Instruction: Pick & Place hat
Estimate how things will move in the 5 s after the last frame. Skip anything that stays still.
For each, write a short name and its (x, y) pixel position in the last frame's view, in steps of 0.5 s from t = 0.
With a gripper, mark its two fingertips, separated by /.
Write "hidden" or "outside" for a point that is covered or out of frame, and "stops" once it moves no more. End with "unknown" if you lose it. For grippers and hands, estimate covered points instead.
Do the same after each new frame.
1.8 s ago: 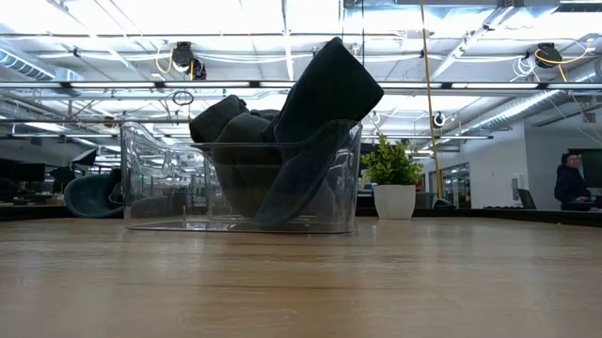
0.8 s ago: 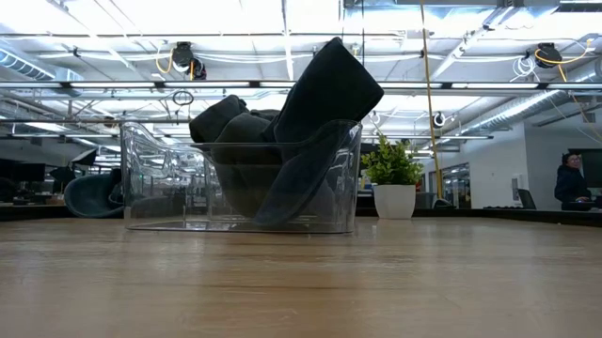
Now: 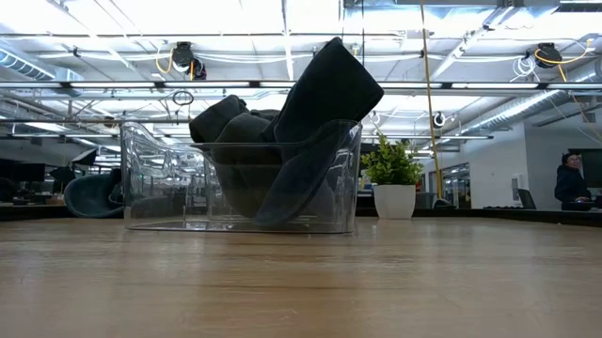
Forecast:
dark navy baseball cap: hidden hidden hidden hidden (255, 21) (245, 58) (243, 94) (244, 86) (240, 69) (239, 66) (246, 81)
dark navy baseball cap: (318, 128) (318, 128) (318, 128) (318, 128) (318, 128) (318, 128) (318, 128) (318, 130) (318, 131) (313, 133) (307, 136)
robot's right gripper: outside outside outside outside outside outside (251, 45)/(252, 46) (259, 71)/(260, 71) (242, 2)/(242, 3) outside (274, 33)/(275, 34)

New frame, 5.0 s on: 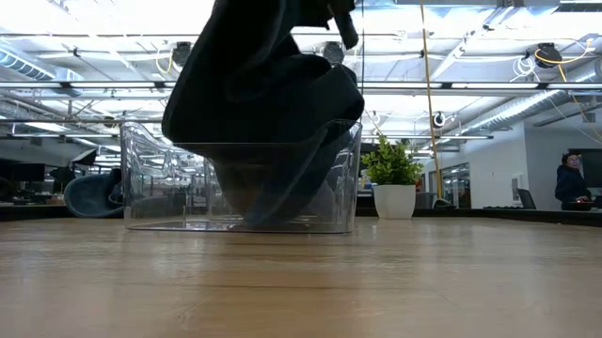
dark navy baseball cap: (246, 81) (240, 84) (235, 88) (245, 101) (255, 113) (262, 120) stops
robot's left gripper: outside outside outside outside outside outside outside outside outside (177, 14)/outside (145, 51)/(167, 41)
robot's right gripper: (274, 33)/(275, 34) (271, 70)/(271, 70) (267, 44)/(267, 45) (270, 43)/(270, 43) (260, 48)/(266, 57) outside/(284, 11) outside outside outside outside outside

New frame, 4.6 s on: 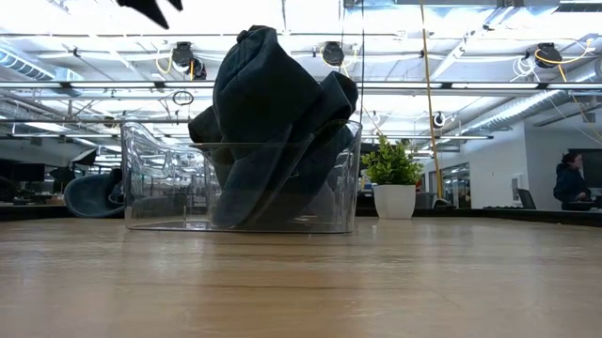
dark navy baseball cap: (122, 194) (122, 194) (122, 194) (122, 194) (123, 194) (124, 194) (129, 193) (136, 191) (165, 151) (200, 102) (231, 24)
robot's left gripper: (170, 27)/(183, 7) (142, 53)/(166, 44) (130, 96)/(155, 99) (122, 149)/(154, 155) (127, 184)/(161, 188) (127, 205)/(159, 216) (140, 211)/(149, 214) (155, 193)/(155, 193) (161, 153)/(162, 153) (194, 93)/(195, 92) outside

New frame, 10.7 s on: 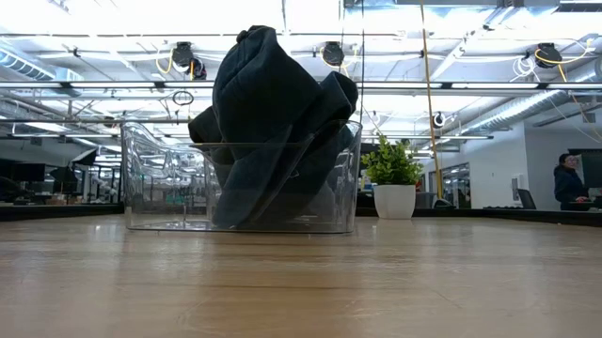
dark navy baseball cap: (262, 120) (262, 120) (262, 120) (262, 120) (262, 120) (262, 120) (254, 124) (249, 126) stops
dark navy baseball cap: hidden hidden hidden hidden hidden hidden (237, 23) (236, 26) (209, 27) (175, 26) hidden

